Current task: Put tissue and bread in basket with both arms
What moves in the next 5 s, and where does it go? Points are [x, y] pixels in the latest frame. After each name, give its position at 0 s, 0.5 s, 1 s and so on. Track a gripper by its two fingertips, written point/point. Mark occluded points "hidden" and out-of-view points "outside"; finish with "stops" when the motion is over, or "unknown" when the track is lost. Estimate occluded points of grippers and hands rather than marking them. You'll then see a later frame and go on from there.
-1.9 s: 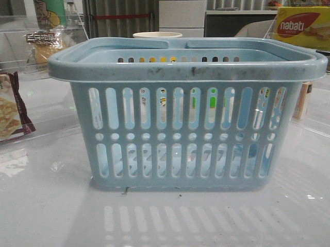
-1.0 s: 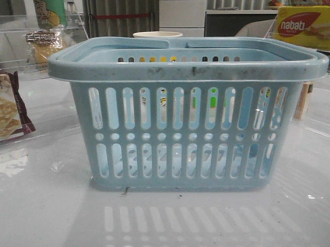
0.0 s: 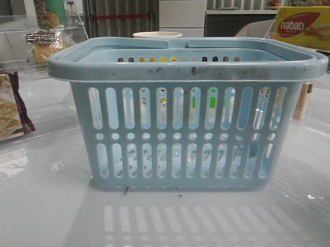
black tissue pack: hidden hidden hidden hidden hidden hidden hidden [228, 41] [220, 132] [229, 158] [229, 158]
right gripper: outside outside outside outside outside outside outside [210, 18]/[238, 17] [191, 37]/[232, 32] outside outside

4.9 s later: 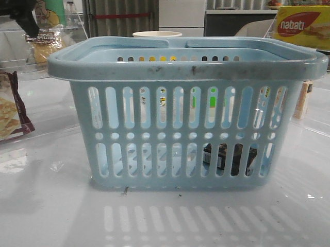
bread in clear wrapper: [46, 48] [45, 46] [42, 41] hidden [154, 37] [155, 116] [154, 129] stops
left gripper: [35, 37]/[0, 31] [53, 47]/[22, 43] [42, 39]/[32, 35] outside [157, 34]/[142, 28] [164, 33]/[134, 26] outside outside outside outside outside

